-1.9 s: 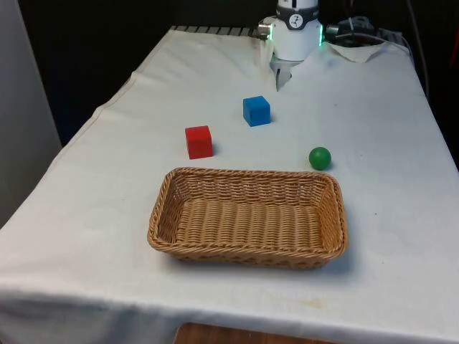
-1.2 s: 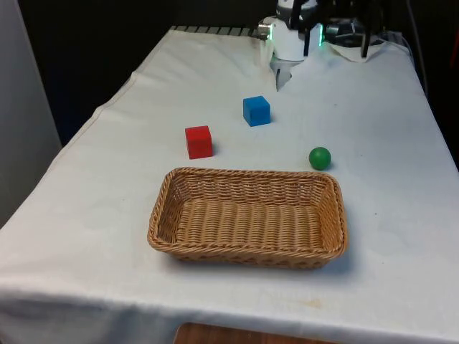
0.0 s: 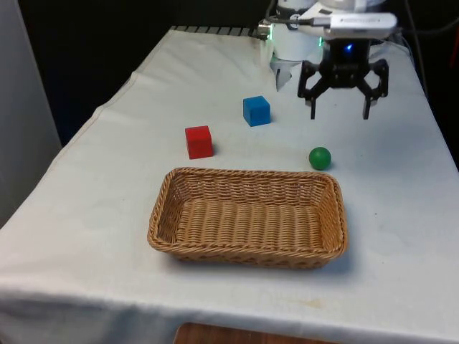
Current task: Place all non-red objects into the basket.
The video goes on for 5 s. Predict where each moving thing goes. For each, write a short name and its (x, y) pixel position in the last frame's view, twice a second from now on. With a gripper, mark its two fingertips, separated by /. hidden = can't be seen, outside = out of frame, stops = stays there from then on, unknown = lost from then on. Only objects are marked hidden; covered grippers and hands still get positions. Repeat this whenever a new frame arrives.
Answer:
green ball: (320, 158) (320, 158) (320, 158) (324, 158) (330, 151) (334, 129) (331, 107) (323, 95) (306, 100) (296, 125) (289, 161)
black two-finger gripper: (313, 118)/(366, 118) (308, 137)/(360, 137) (304, 157)/(353, 156) (310, 165)/(345, 163) (316, 160)/(343, 159) (320, 140)/(348, 139) (317, 118)/(346, 116) (308, 107)/(339, 105) (290, 113)/(323, 111) (280, 137)/(313, 137) (273, 172)/(306, 173)

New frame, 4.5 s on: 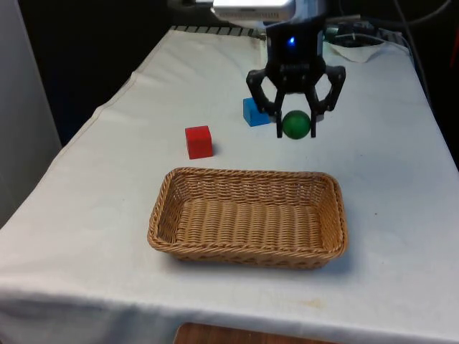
green ball: (296, 125) (289, 161) (284, 193) (278, 196) (273, 199) (268, 201) stops
black two-finger gripper: (280, 137)/(313, 137) (273, 172)/(306, 173) (268, 204)/(299, 206) (260, 187)/(302, 192) (252, 171)/(304, 177) (245, 152)/(305, 158) (244, 123)/(302, 127) (245, 103)/(303, 105) (245, 91)/(301, 91) (240, 82)/(295, 80) (240, 73)/(294, 68)

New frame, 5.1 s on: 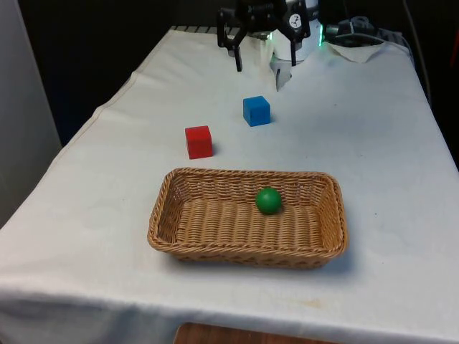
black two-finger gripper: (240, 71)/(294, 65) (242, 75)/(294, 68) (237, 77)/(288, 68) (236, 78)/(285, 71) (235, 79)/(282, 73) (237, 82)/(282, 76) (240, 86)/(283, 80) (243, 90)/(285, 83) (242, 95)/(283, 89) (241, 102)/(282, 97) (241, 108)/(280, 104)

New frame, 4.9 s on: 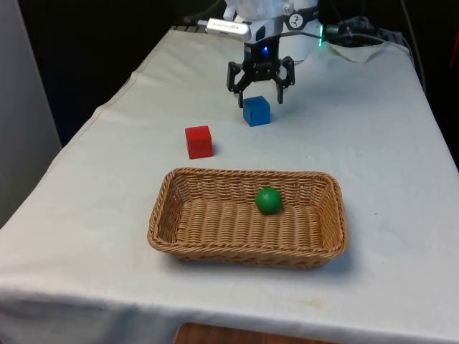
blue cube: (257, 111) (257, 111) (260, 110) (264, 102) (266, 91) (263, 82) (259, 80) (253, 88) (247, 99) (242, 117) (240, 132)
black two-finger gripper: (241, 107)/(280, 103) (242, 110)/(278, 107) (249, 113)/(273, 110) (251, 104)/(276, 102) (252, 92)/(279, 90) (248, 83)/(277, 80) (243, 81)/(274, 79) (237, 89)/(269, 88) (230, 99)/(263, 100) (224, 117)/(260, 118) (222, 132)/(258, 133)

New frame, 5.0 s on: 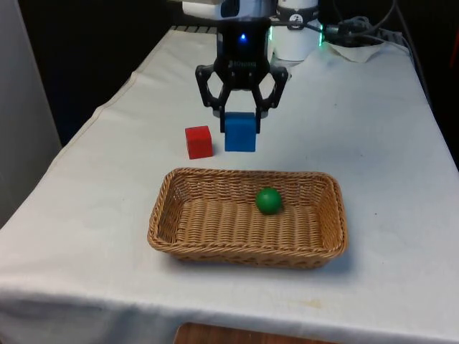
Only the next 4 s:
blue cube: (240, 132) (236, 142) (233, 168) (237, 205) (236, 208) (234, 210) stops
black two-finger gripper: (222, 132)/(258, 133) (218, 141)/(255, 143) (215, 166)/(251, 171) (213, 185)/(255, 191) (212, 171)/(259, 177) (210, 157)/(263, 164) (211, 143)/(267, 149) (217, 129)/(271, 133) (221, 118)/(273, 120)

